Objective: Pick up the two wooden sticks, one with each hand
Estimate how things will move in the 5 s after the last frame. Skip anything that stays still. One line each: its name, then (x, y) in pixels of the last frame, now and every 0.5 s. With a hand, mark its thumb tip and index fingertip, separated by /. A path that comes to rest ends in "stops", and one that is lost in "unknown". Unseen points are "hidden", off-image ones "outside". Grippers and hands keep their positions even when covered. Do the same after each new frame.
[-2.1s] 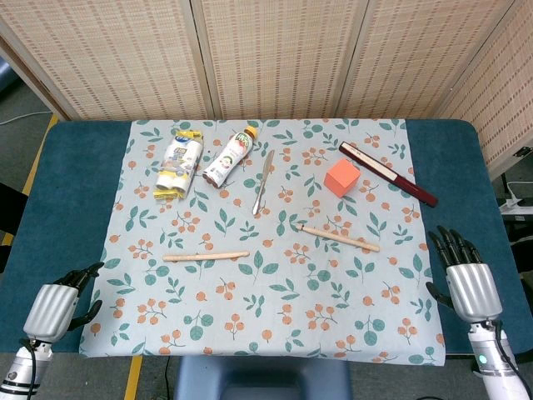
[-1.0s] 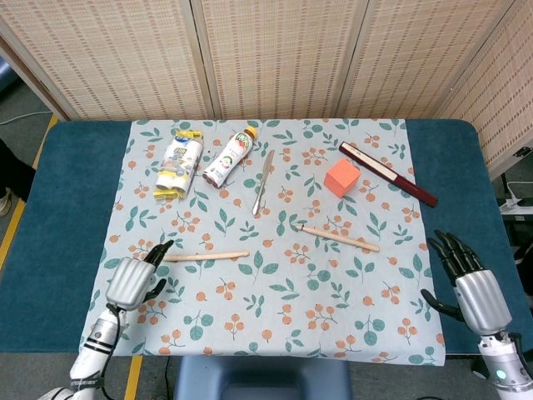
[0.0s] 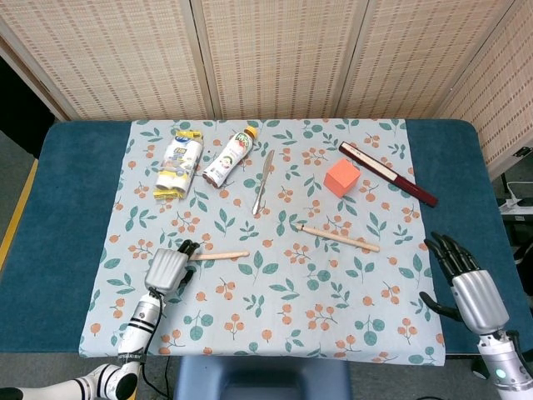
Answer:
wooden drumstick: (206, 257) (206, 257) (207, 259) (205, 263) (201, 262) (185, 249) (165, 227) (156, 220) (150, 220) (142, 220) (134, 221)
left robot hand: (192, 271)/(199, 245) (193, 269)/(197, 249) (196, 269)/(198, 252) (195, 270)/(195, 254) (192, 270)/(190, 253) (176, 259)/(173, 243) (155, 240)/(150, 227) (147, 234)/(141, 222) (140, 235)/(134, 224) (133, 235)/(126, 224) (126, 235)/(119, 225)
right robot hand: (421, 293)/(425, 241) (421, 293)/(425, 240) (422, 292)/(427, 239) (422, 292)/(427, 239) (422, 290)/(426, 238) (419, 281)/(422, 230) (407, 262)/(407, 218) (383, 250)/(380, 217) (358, 249)/(355, 225) (347, 246)/(345, 228) (346, 242)/(344, 229)

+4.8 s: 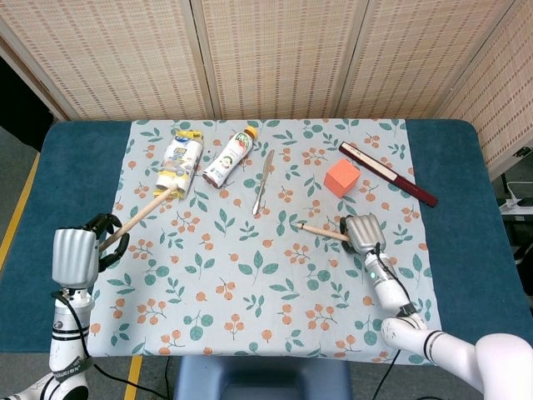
wooden drumstick: (134, 221) (133, 222) (137, 224) (154, 229) (198, 236) (222, 248) (199, 246) (152, 237) (158, 265) (152, 264) (164, 278)
wooden drumstick: (337, 236) (341, 236) (343, 228) (331, 228) (302, 233) (288, 229) (306, 225) (344, 211) (340, 214) (340, 203) (340, 203)
left robot hand: (127, 234)/(119, 224) (126, 236)/(118, 226) (128, 238)/(122, 228) (147, 242)/(141, 231) (190, 248)/(185, 237) (215, 261)/(210, 253) (194, 258)/(189, 250) (150, 248)/(144, 241) (158, 272)/(161, 248) (148, 275)/(152, 236) (164, 283)/(168, 236)
right robot hand: (344, 242)/(342, 229) (349, 241)/(346, 229) (351, 235)/(350, 223) (340, 234)/(337, 223) (314, 238)/(312, 227) (301, 235)/(299, 224) (318, 231)/(315, 219) (353, 218)/(352, 208) (353, 233)/(345, 208) (361, 240)/(353, 198) (378, 248)/(371, 204)

